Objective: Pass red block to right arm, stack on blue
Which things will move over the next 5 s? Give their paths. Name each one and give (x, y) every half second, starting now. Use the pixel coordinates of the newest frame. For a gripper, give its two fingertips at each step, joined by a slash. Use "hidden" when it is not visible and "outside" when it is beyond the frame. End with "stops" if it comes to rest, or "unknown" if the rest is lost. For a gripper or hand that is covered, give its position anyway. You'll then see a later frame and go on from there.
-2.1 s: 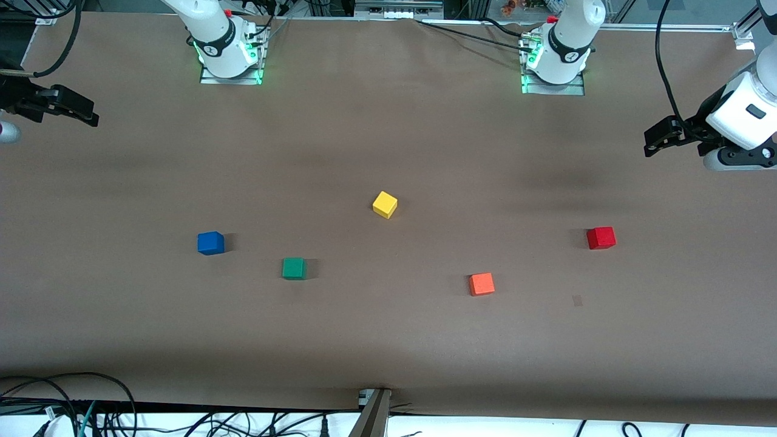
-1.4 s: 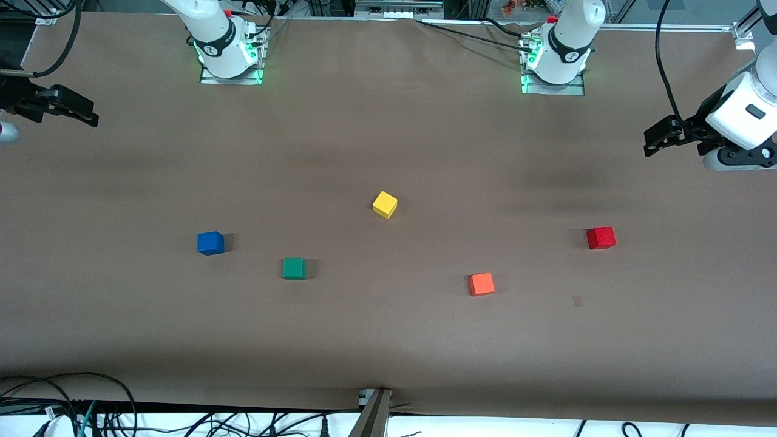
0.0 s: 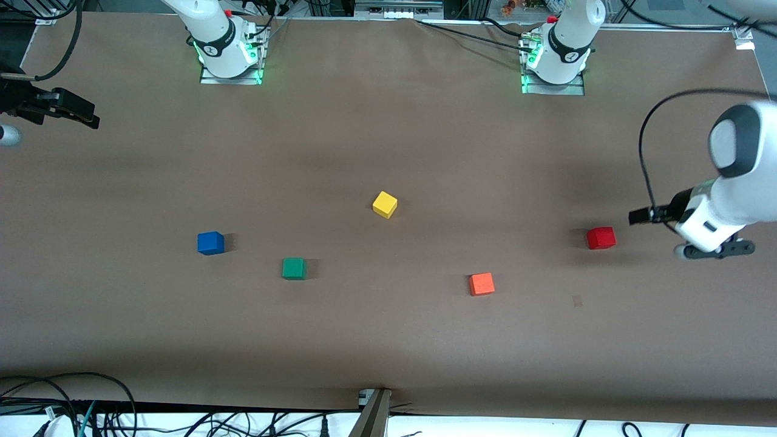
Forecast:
red block: (601, 238) (601, 238) (601, 238) (600, 238) (604, 239) (608, 241) (580, 239) (528, 236) (473, 232) (421, 224) (385, 211)
robot's left gripper: (631, 219)/(669, 216) (598, 234)/(632, 232) (585, 238)/(617, 237) (581, 236)/(613, 237) (589, 238)/(607, 238) (600, 239)/(619, 242) (570, 231)/(588, 239) (521, 225)/(531, 242) (456, 210)/(460, 234) (417, 214)/(419, 240) (382, 198)/(382, 224)
robot's right gripper: (45, 120)/(95, 124) (45, 121)/(96, 125) (46, 122)/(96, 126) (47, 123)/(97, 127) (49, 125)/(98, 127) (59, 132)/(108, 134) (74, 141)/(121, 141) (151, 159)/(188, 154) (243, 190)/(258, 189) (298, 206)/(300, 212) (337, 216)/(339, 221)

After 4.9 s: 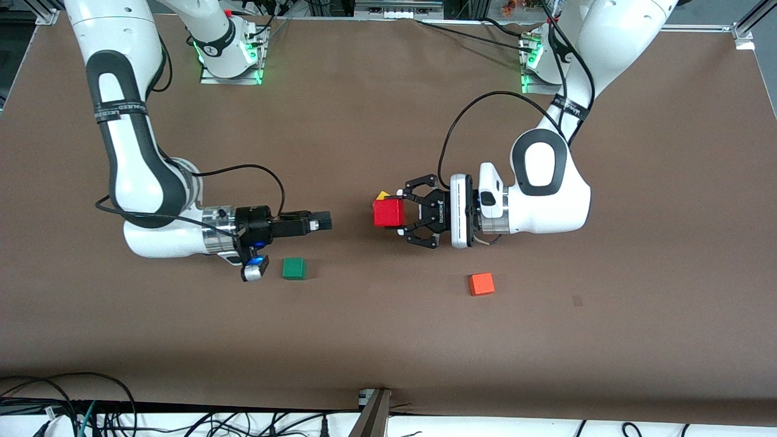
red block: (388, 212) (373, 204) (365, 200) (365, 201) (365, 201) (365, 202) (365, 202) (354, 208) (327, 222) (296, 225) (249, 226)
robot's left gripper: (385, 200)/(386, 226) (370, 191)/(370, 217) (362, 188)/(362, 214) (362, 189)/(362, 215) (362, 189)/(362, 215) (362, 189)/(362, 215) (362, 189)/(362, 215) (366, 179)/(367, 223) (381, 178)/(381, 223) (428, 164)/(426, 207) (461, 141)/(464, 182)
robot's right gripper: (332, 216)/(334, 222) (351, 217)/(350, 218) (355, 217)/(353, 214) (353, 205)/(350, 202) (357, 198)/(352, 195) (371, 196)/(368, 194) (373, 196)/(371, 195) (371, 199)/(369, 198) (334, 219)/(334, 216) (295, 223)/(302, 218) (240, 226)/(255, 219)

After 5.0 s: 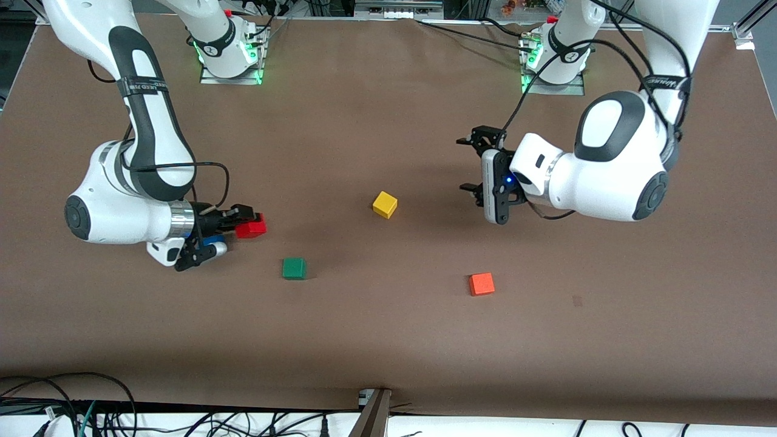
red block: (250, 226) (213, 228) (198, 230) (196, 232) stops
robot's left gripper: (460, 142)/(463, 183) (514, 145)/(538, 179) (586, 156)/(625, 186) (634, 153)/(685, 163) (632, 139)/(681, 138) (650, 151)/(700, 149) (651, 156)/(701, 153) (653, 155)/(703, 153) (649, 155)/(699, 152) stops
robot's right gripper: (242, 226)/(258, 218) (194, 227)/(213, 222) (182, 234)/(202, 230) (185, 231)/(205, 228) (191, 234)/(210, 231) (195, 233)/(215, 230) (195, 234)/(215, 231) (193, 235)/(212, 232) (191, 235)/(213, 232) (173, 238)/(207, 234) (145, 225)/(183, 220)

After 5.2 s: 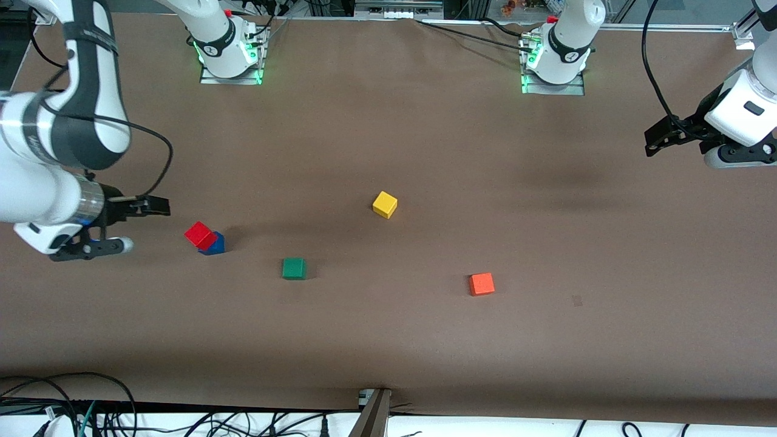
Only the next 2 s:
robot's right gripper: (126, 217)/(167, 212) (84, 191)/(129, 187) (40, 165)/(89, 164) (56, 132)/(105, 131) (41, 116)/(92, 116)

